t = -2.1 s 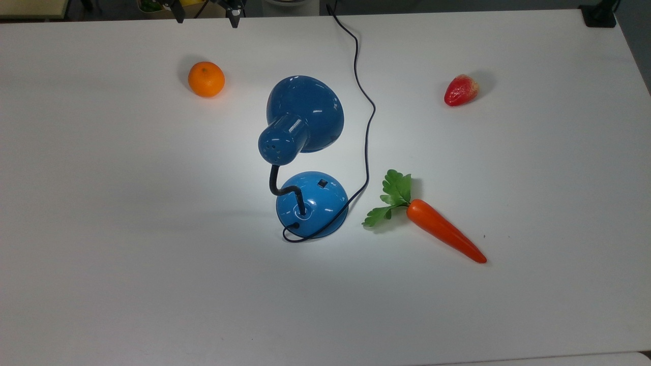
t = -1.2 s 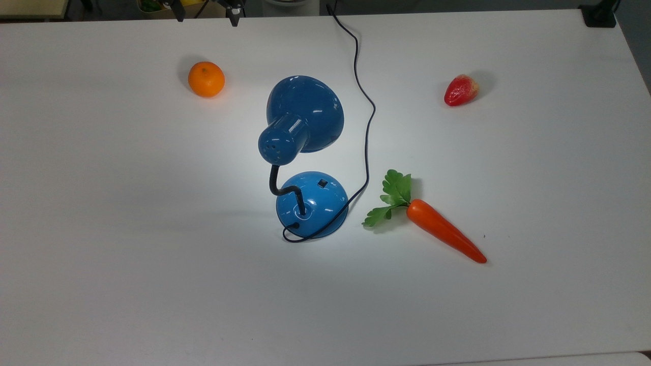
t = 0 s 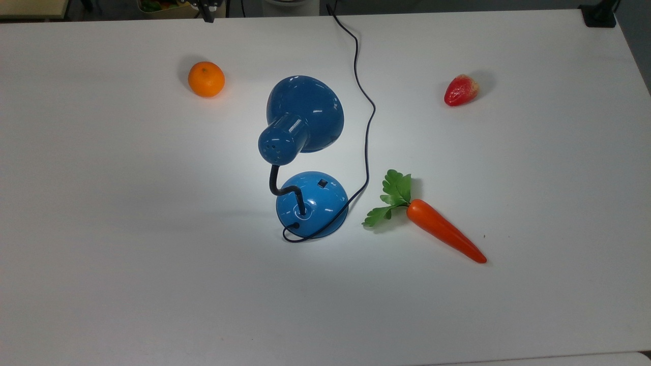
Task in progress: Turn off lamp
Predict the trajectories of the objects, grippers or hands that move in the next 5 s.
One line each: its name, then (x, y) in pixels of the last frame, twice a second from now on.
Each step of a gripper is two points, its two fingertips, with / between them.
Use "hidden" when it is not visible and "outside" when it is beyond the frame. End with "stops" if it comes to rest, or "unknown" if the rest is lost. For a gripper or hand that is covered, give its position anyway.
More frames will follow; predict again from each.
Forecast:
gripper: (210, 20)/(213, 20) (225, 27)/(227, 27) (251, 60)/(253, 60) (265, 88)/(267, 89) (277, 117)/(280, 117) (290, 138)/(293, 139) (303, 152)/(306, 152) (305, 177)/(308, 178) (305, 179)/(310, 180) (320, 177)/(325, 179) (321, 179)/(325, 180)

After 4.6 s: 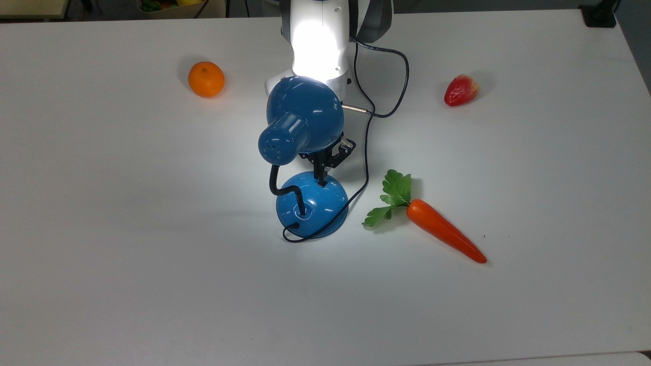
gripper: (320, 177)/(325, 179) (323, 180)/(328, 182) (324, 181)/(328, 182) (325, 181)/(329, 182) (325, 180)/(329, 182) (324, 179)/(329, 181) (318, 155)/(324, 157) (295, 110)/(302, 111) (261, 60)/(270, 61) (222, 34)/(239, 36) (180, 19)/(228, 27)

